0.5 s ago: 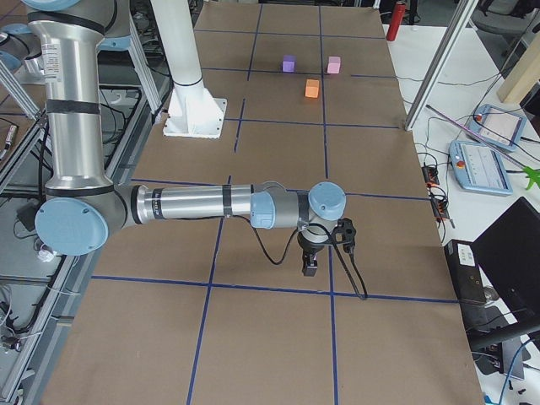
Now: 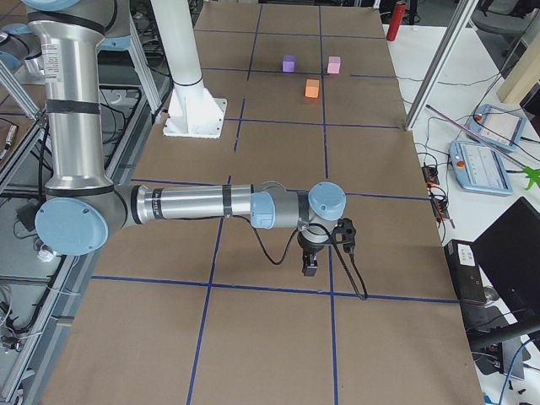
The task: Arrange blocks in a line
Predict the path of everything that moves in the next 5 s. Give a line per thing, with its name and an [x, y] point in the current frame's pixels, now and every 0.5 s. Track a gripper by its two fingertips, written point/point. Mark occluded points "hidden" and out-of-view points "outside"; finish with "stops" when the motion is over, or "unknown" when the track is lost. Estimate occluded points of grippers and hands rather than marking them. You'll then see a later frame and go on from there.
orange block: [312, 88] [312, 88] [312, 88] [312, 88] [312, 88] [313, 83] [315, 77] [315, 71] [314, 68] [312, 65] [311, 64]
right gripper: outside outside outside [326, 61]/[326, 55] [319, 82]/[319, 75] [318, 81]/[318, 75] [317, 78]/[317, 71] [316, 74]/[316, 67] [316, 68]/[316, 62] [316, 63]/[316, 56] outside

